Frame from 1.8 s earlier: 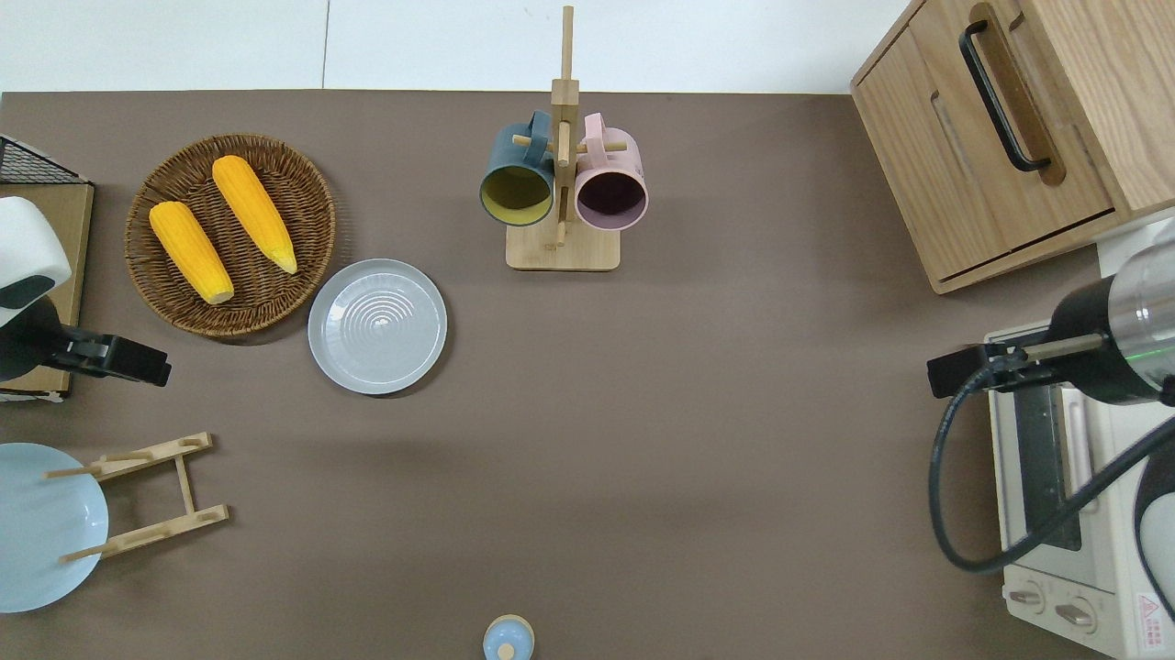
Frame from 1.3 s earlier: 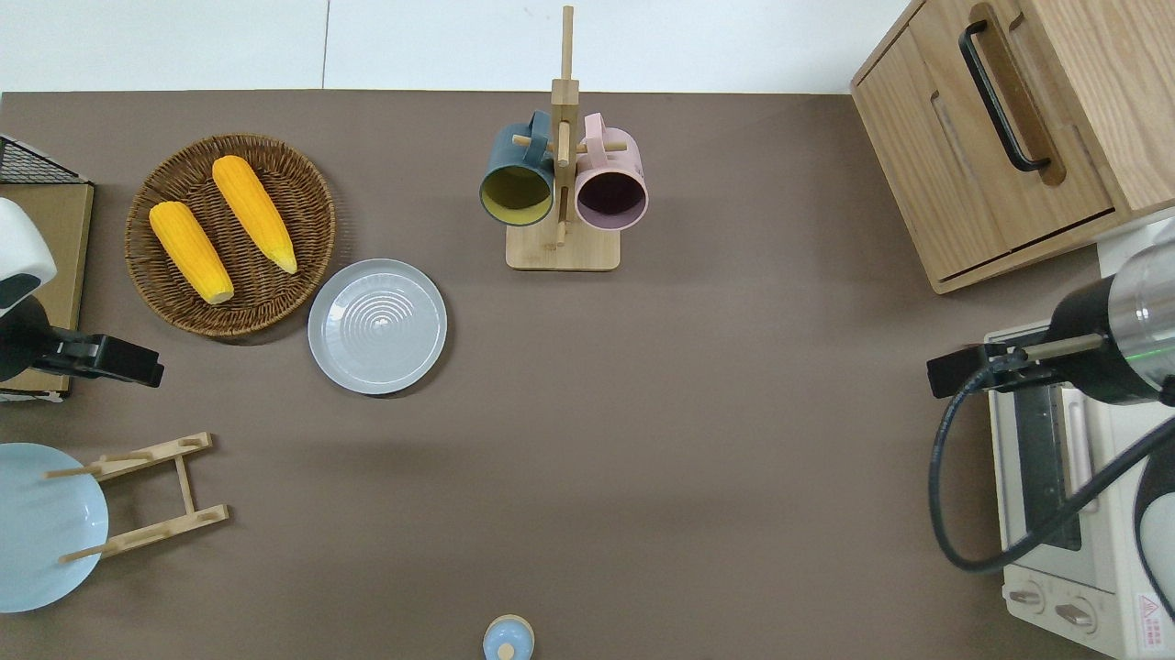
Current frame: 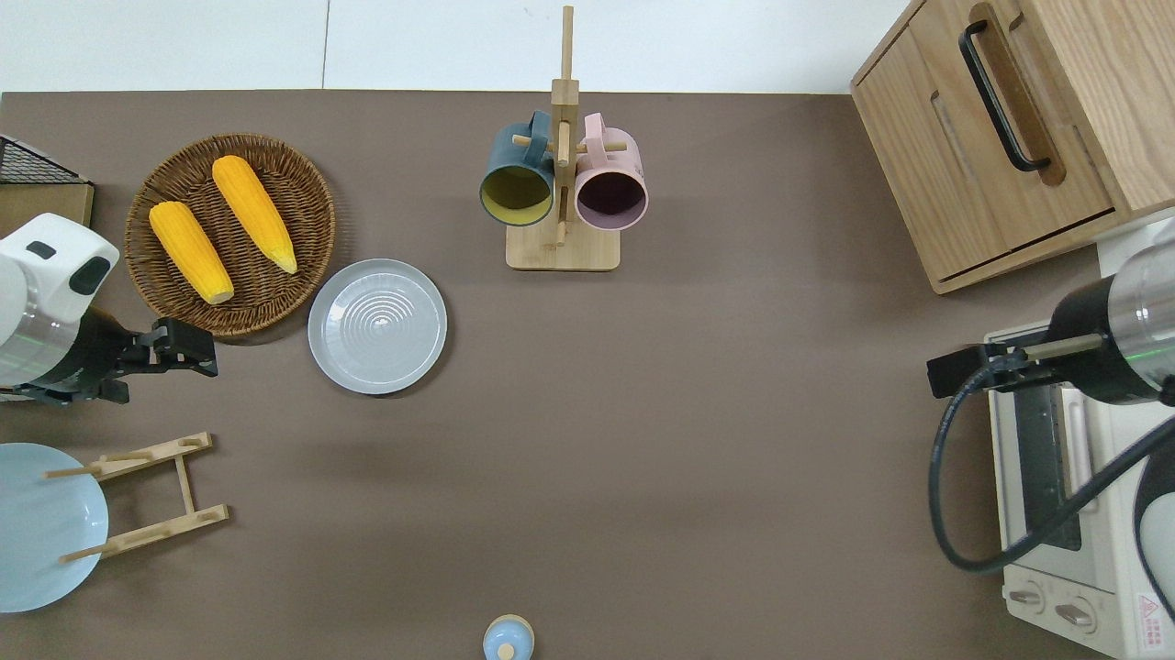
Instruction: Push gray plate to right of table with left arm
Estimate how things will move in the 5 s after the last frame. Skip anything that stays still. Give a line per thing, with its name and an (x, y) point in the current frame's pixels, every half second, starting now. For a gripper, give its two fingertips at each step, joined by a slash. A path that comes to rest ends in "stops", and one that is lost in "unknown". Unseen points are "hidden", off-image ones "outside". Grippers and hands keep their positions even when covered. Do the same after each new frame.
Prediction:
gray plate: (376, 326) (376, 326) (376, 326) (376, 326) (376, 326) (376, 327) (376, 327) (376, 328) (379, 334) (387, 339) (418, 344)
robot's left gripper: (212, 369)/(129, 394) (271, 365)/(198, 396) (310, 368)/(244, 402) (320, 373)/(258, 407) (333, 374)/(271, 407) (343, 374)/(283, 406) (350, 367)/(292, 399) (355, 369)/(304, 398) (338, 376)/(331, 380) (340, 376)/(336, 379) (372, 380)/(369, 382)

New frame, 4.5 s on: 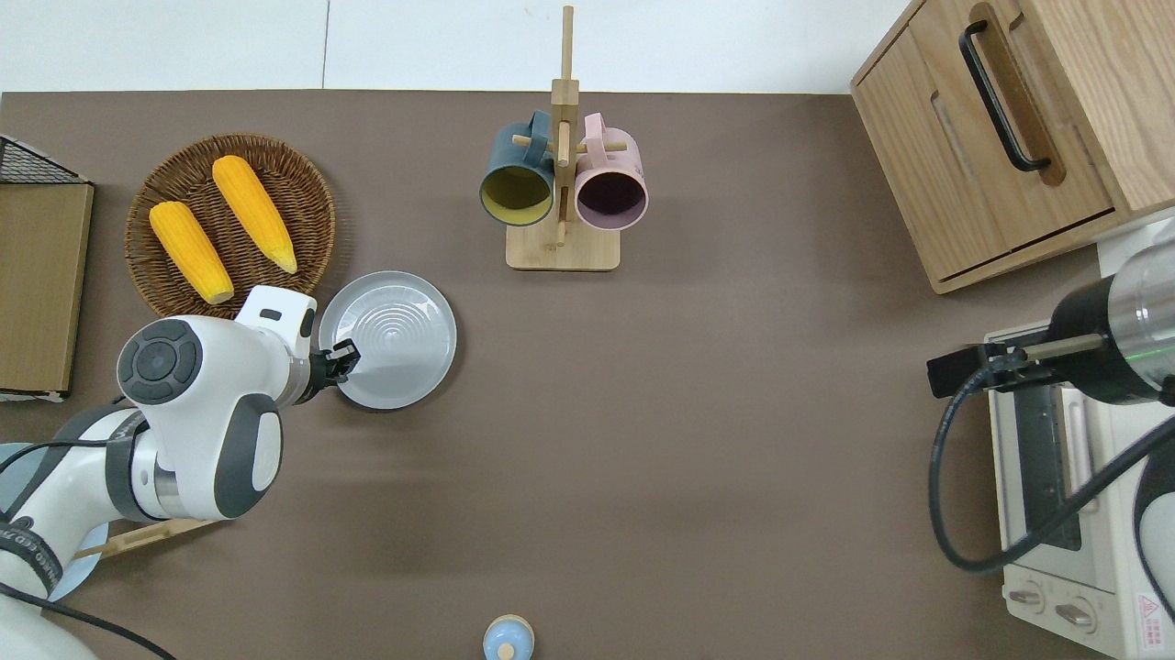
gray plate: (387, 339) (420, 344) (476, 357) (534, 370) (590, 381) (642, 388) (688, 397) (731, 408) (766, 415) stops
robot's left gripper: (341, 376)/(338, 378) (374, 381)/(372, 382) (423, 392)/(420, 394) (484, 412)/(481, 414) (547, 423)/(545, 425) (601, 434)/(599, 436) (645, 445)/(643, 447) (692, 459)/(690, 461) (728, 466)/(726, 468) (735, 462)/(719, 478) (745, 441)/(699, 486)

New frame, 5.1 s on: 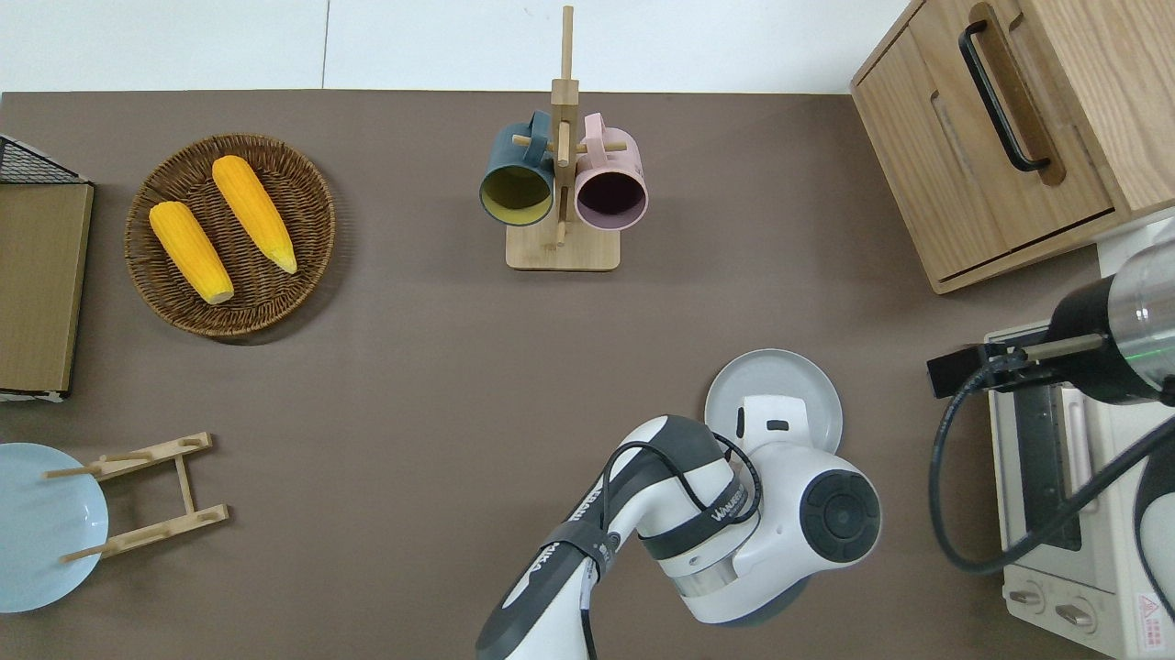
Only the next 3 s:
robot's left gripper: (744, 439)/(698, 485) (715, 428)/(658, 470) (603, 408)/(526, 444) (395, 371)/(296, 400) (179, 356)/(74, 376) (139, 358)/(36, 373) (183, 338)/(87, 339)

